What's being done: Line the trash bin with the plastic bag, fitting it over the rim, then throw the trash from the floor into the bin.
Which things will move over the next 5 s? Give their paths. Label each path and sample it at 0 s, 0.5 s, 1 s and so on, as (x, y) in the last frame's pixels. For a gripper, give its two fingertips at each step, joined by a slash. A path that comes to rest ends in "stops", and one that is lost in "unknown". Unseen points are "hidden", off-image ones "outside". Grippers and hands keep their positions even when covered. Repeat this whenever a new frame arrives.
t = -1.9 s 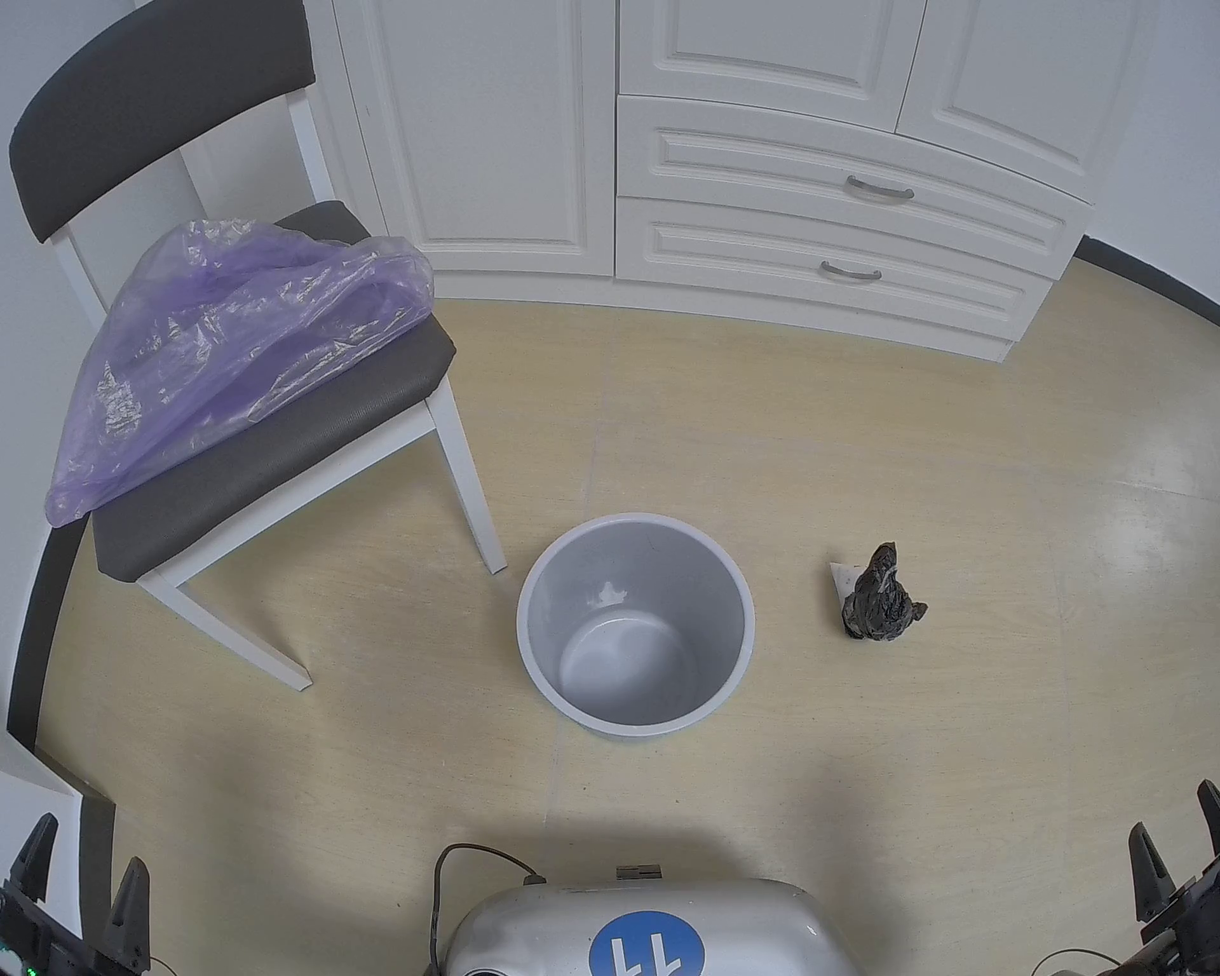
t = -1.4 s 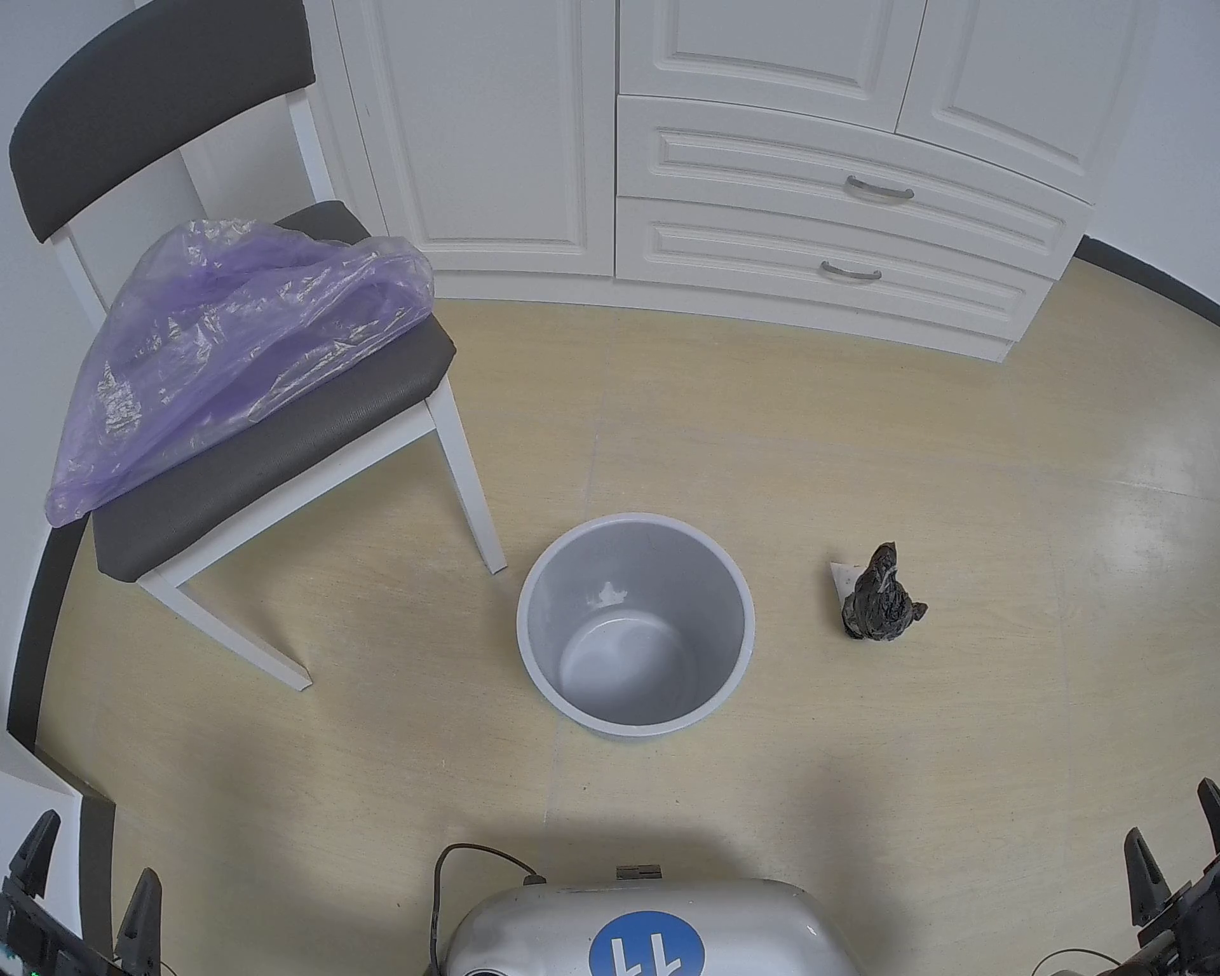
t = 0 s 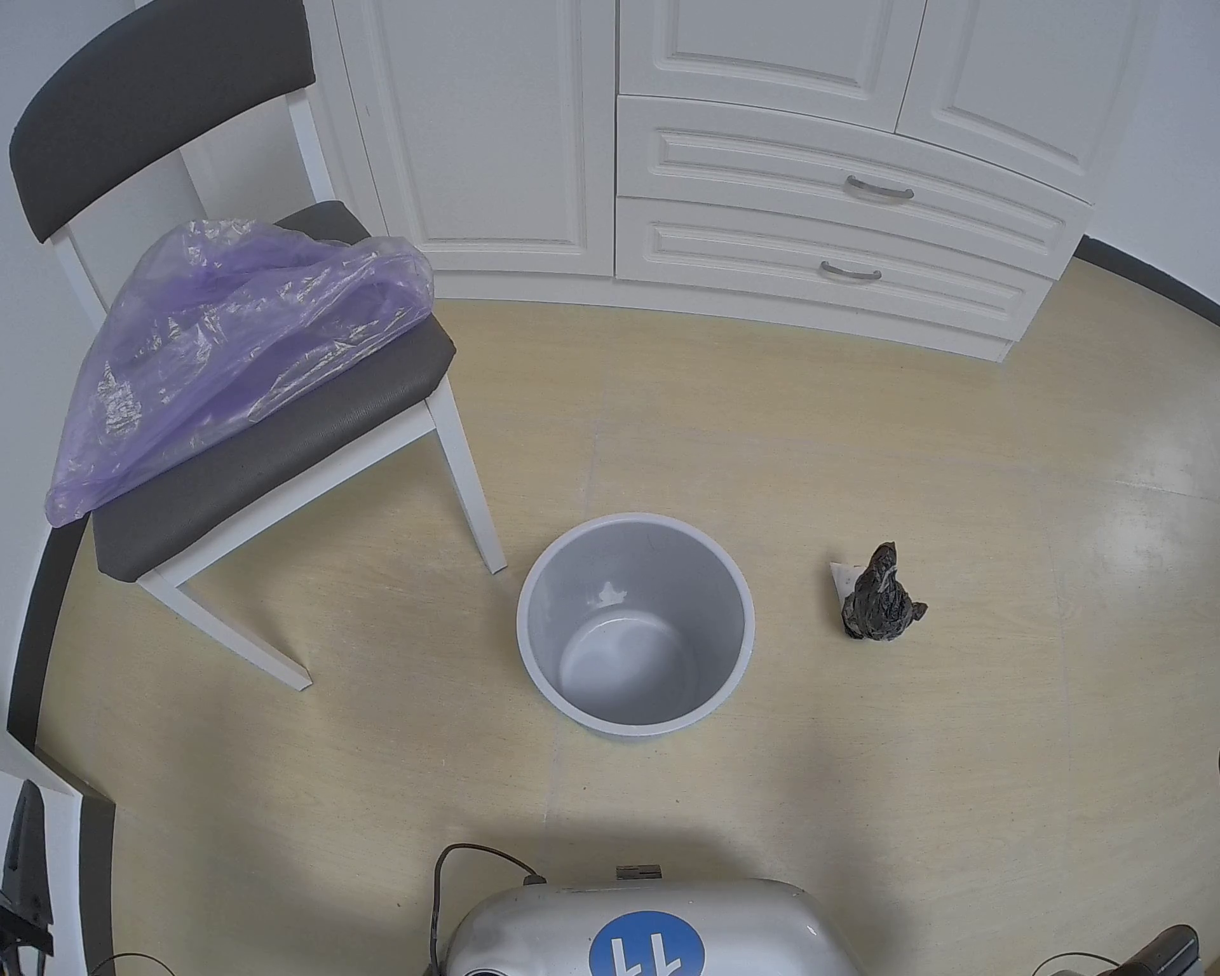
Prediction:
robot's left gripper: outside/(33, 782) outside/(56, 724) outside/(41, 634) outside/(27, 598) outside/(37, 594) outside/(43, 565) outside/(41, 533) outside/(54, 507) outside/(60, 504) (7, 517)/(67, 502) (9, 458)/(69, 433)
robot's right gripper: outside outside (1212, 489)/outside (1208, 484)/outside (1209, 486)/outside (1210, 485)/outside (1216, 476)/outside (1218, 473)/outside (1219, 469)/outside (1214, 476)/outside (1207, 483)/outside

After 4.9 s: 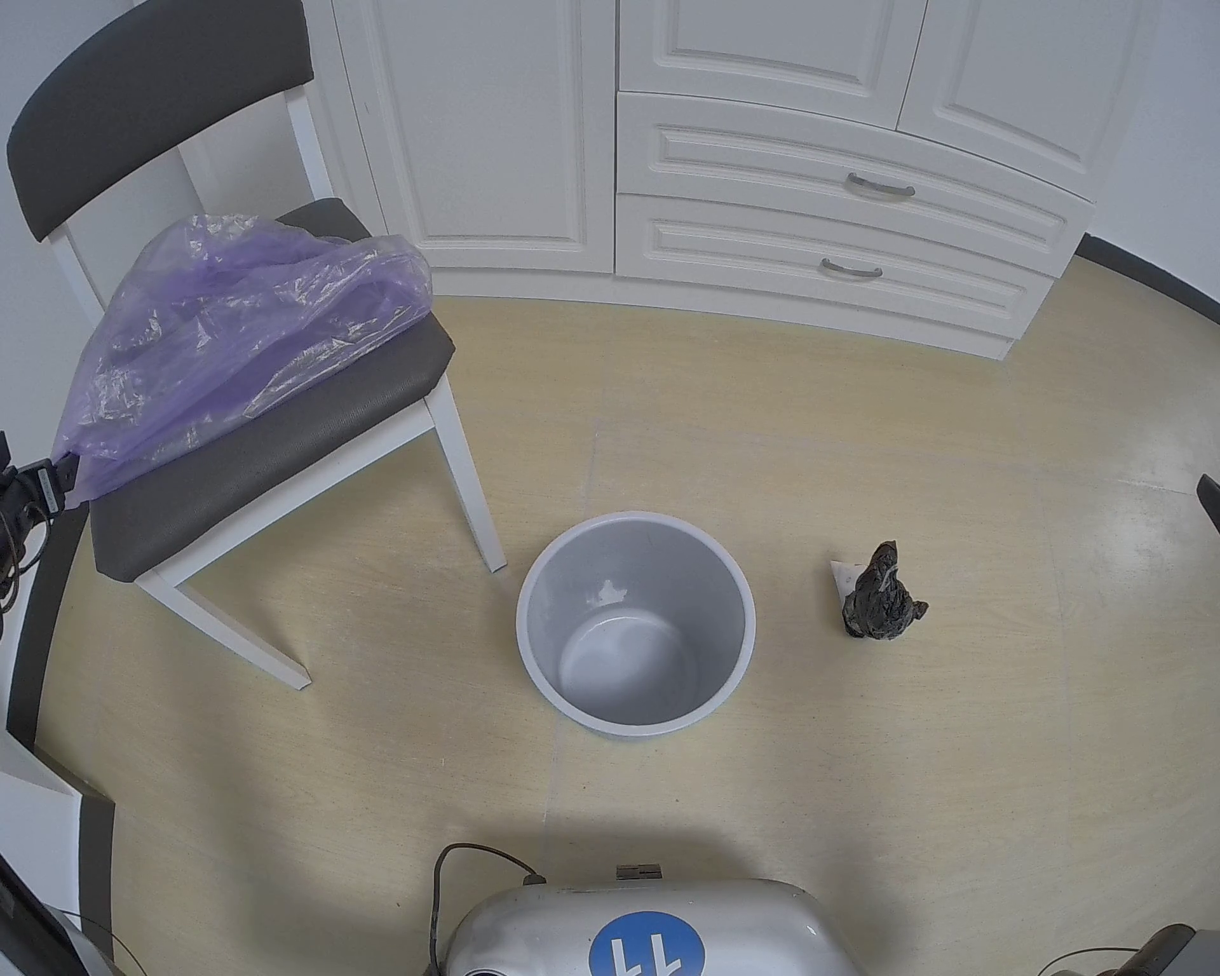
purple plastic bag: (225, 339) (225, 330) (227, 331) (229, 333) (232, 335) (236, 405) (266, 532) (304, 670) (312, 694) (299, 679) (286, 679)
robot's left gripper: (10, 477)/(70, 454) (12, 443)/(73, 416) (40, 433)/(43, 431) (56, 388)/(60, 386) (48, 347)/(51, 345) outside outside (49, 520)/(47, 525) (62, 528)/(60, 533) (52, 526)/(51, 531) (29, 527)/(26, 533)
robot's right gripper: (1207, 482)/outside (1209, 483)/outside (1209, 482)/outside (1202, 386)/outside (1138, 356)/(1189, 383) (949, 463)/(1041, 463) (821, 602)/(935, 570) (760, 681)/(879, 638) (676, 796)/(800, 731) (583, 926)/(699, 858) (670, 801)/(793, 726)

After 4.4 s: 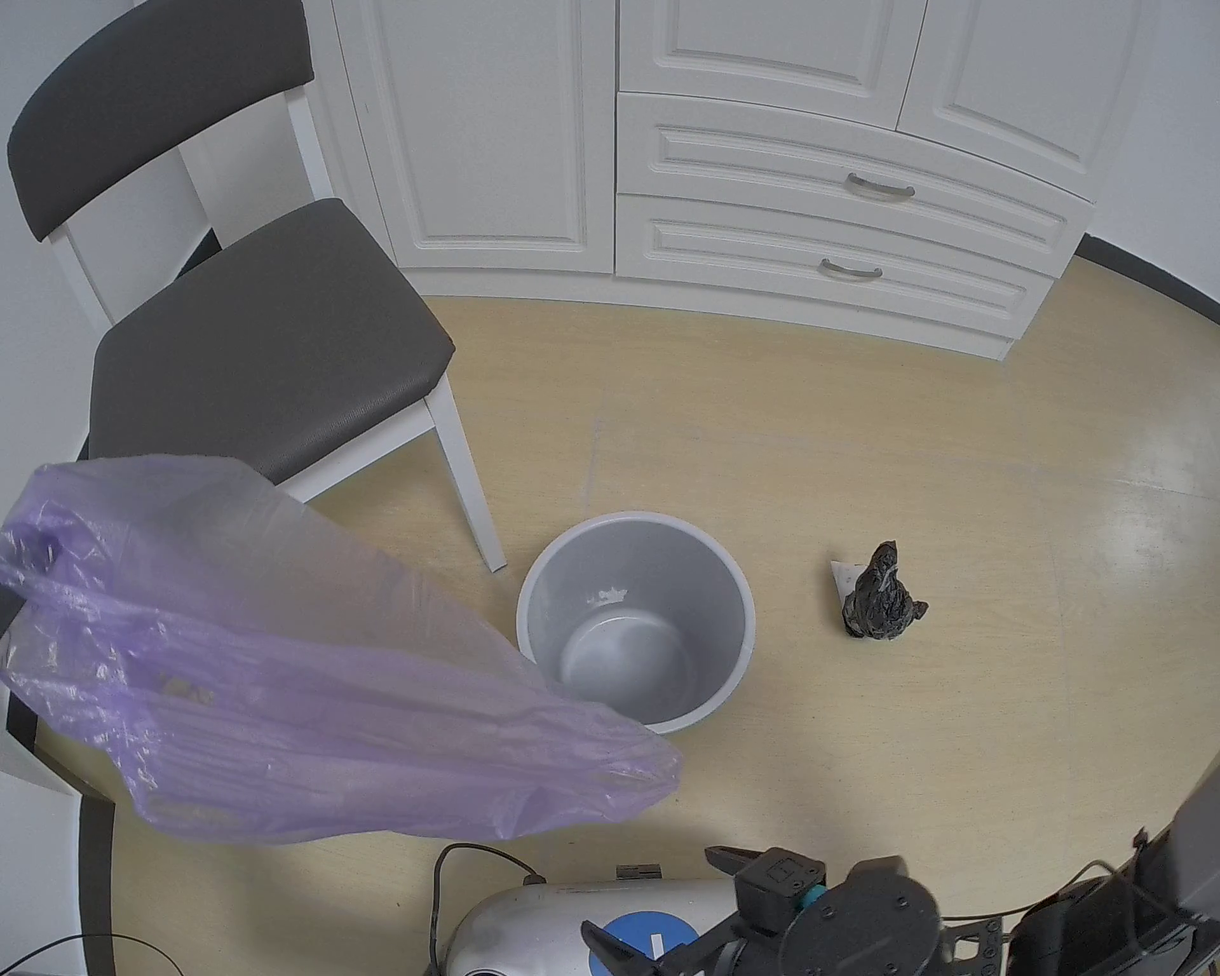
purple plastic bag: (301, 679) (288, 679) (276, 680) (263, 681) (253, 684) (255, 700) (258, 720) (262, 739) (257, 746) (251, 746) (249, 728)
robot's left gripper: (55, 525)/(53, 530) (33, 526)/(31, 532) (16, 534)/(13, 541) (10, 542)/(7, 549) (8, 546)/(6, 553) outside (6, 579)/(3, 588) (1, 588)/outside outside outside outside
robot's right gripper: (593, 925)/(710, 854) (633, 852)/(756, 774) (722, 723)/(837, 667) (649, 758)/(759, 719) (621, 757)/(729, 720) (630, 733)/(743, 696) (599, 819)/(716, 756) (571, 858)/(686, 782) (553, 883)/(659, 815) (552, 885)/(656, 823) (545, 837)/(650, 789)

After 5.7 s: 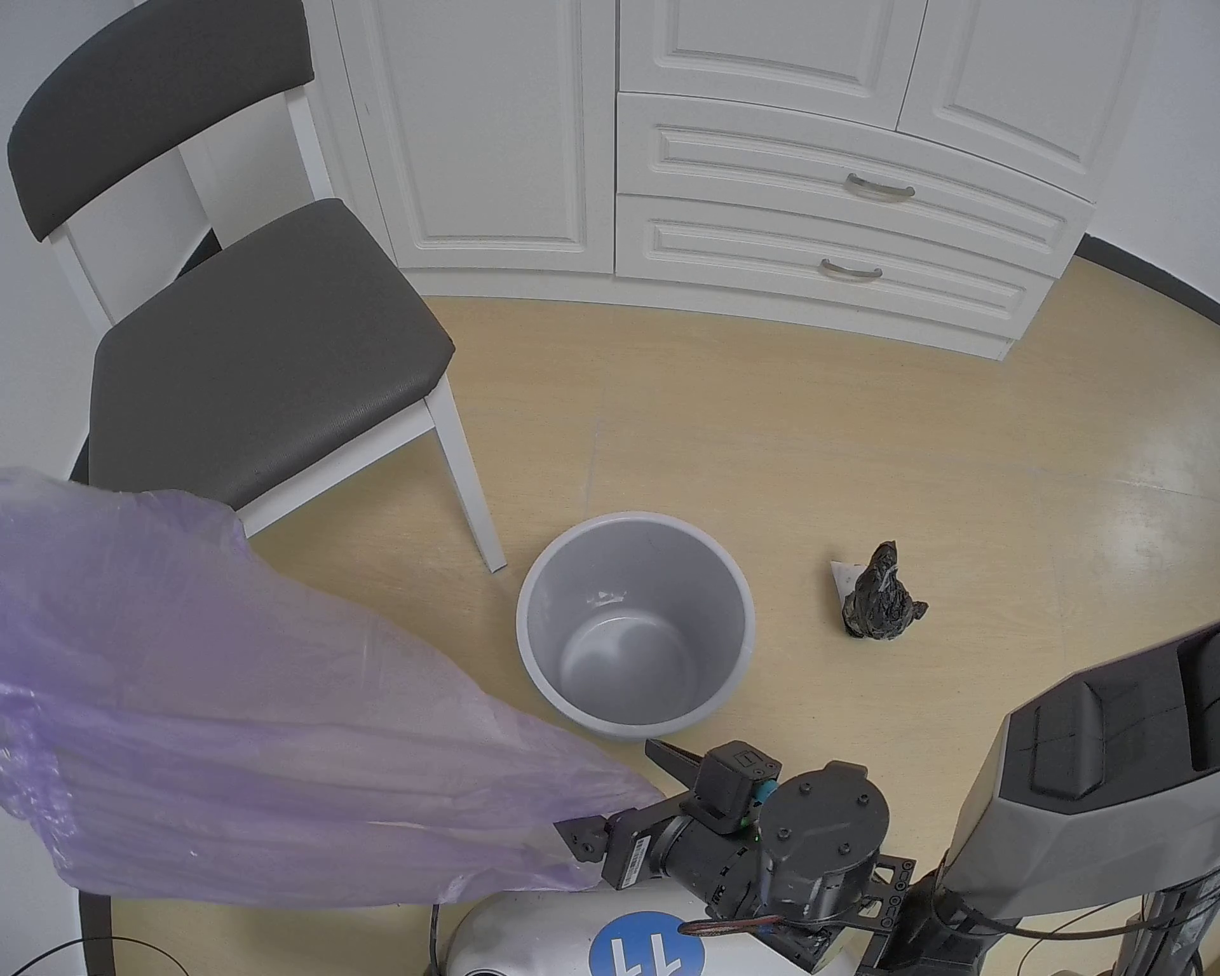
purple plastic bag: (248, 713) (289, 713) (330, 713) (372, 713) (489, 719) (606, 725) (700, 724) (690, 693) (671, 673) (667, 682) (667, 666)
robot's left gripper: outside outside outside (42, 604)/(40, 613) (262, 683)/(265, 691) (380, 718)/(387, 722) (364, 677)/(371, 681) (343, 636)/(350, 639) (302, 610)/(309, 612) (290, 602)/(297, 604) (285, 581)/(292, 582)
robot's right gripper: (541, 777)/(648, 746) (561, 775)/(634, 753) (629, 730)/(635, 728) (723, 688)/(729, 685) (876, 682)/(882, 678) (964, 602)/(969, 599) (972, 635)/(977, 631) (992, 662)/(998, 657) (1003, 679)/(1008, 674) (1006, 691)/(1011, 687) (1005, 670)/(1011, 665)

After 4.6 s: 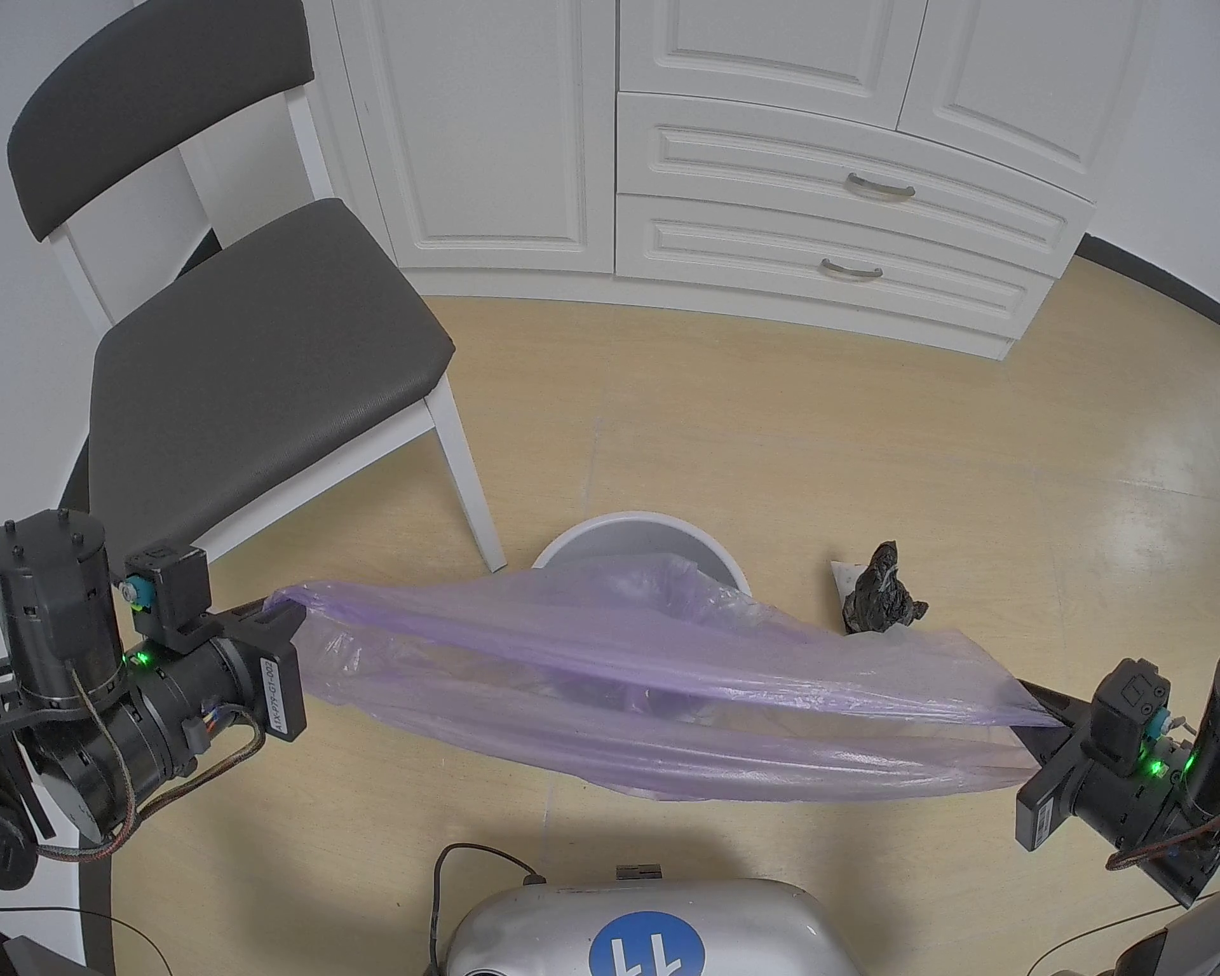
purple plastic bag: (667, 684) (667, 662) (678, 623) (676, 595) (638, 618) (626, 630) (635, 633) (650, 634) (663, 633) (675, 633) (673, 621)
robot's left gripper: (287, 601)/(294, 603) (290, 557)/(297, 559) (444, 432)/(452, 434) (543, 443)/(552, 445) (603, 473)/(612, 475) (601, 490)/(609, 492) (599, 510)/(606, 512) (629, 543)/(636, 544) (616, 535)/(622, 536) (605, 541)/(611, 541) (547, 529)/(552, 528)
robot's right gripper: (1007, 691)/(1012, 687) (1002, 654)/(1007, 650) (915, 599)/(920, 594) (787, 531)/(794, 529) (704, 625)/(711, 622) (694, 641)/(700, 638) (703, 629)/(709, 626) (727, 609)/(732, 607) (754, 574)/(760, 573) (775, 546)/(780, 545) (804, 524)/(809, 523)

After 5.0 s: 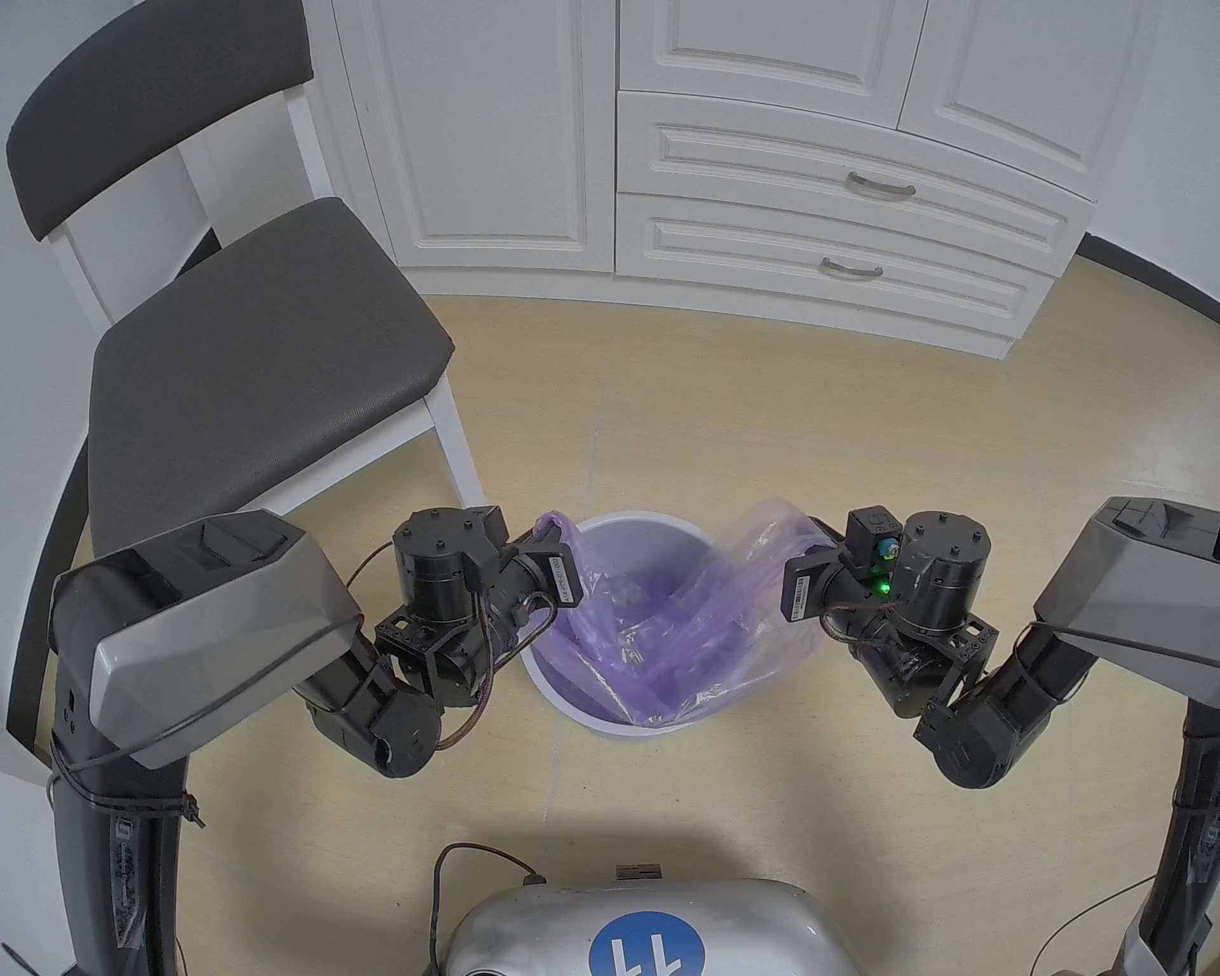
purple plastic bag: (673, 621) (686, 626) (699, 627) (680, 623) (667, 627) (656, 633) (648, 642) (648, 658) (656, 668) (667, 675) (678, 680)
robot's left gripper: (547, 529)/(552, 528) (536, 558)/(541, 558) (583, 579)/(588, 578) (498, 565)/(503, 565) (443, 590)/(448, 592) (427, 596)/(431, 598) (435, 597)/(440, 599) (439, 593)/(443, 595) (390, 589)/(475, 631) (378, 602)/(459, 657) (383, 615)/(461, 667)
robot's right gripper: (804, 524)/(809, 523) (836, 538)/(841, 537) (869, 536)/(873, 535) (869, 551)/(874, 550) (877, 588)/(881, 587) (881, 606)/(885, 604) (860, 634)/(864, 631) (824, 660)/(905, 602) (837, 673)/(916, 604) (832, 720)/(874, 629) (875, 717)/(899, 640)

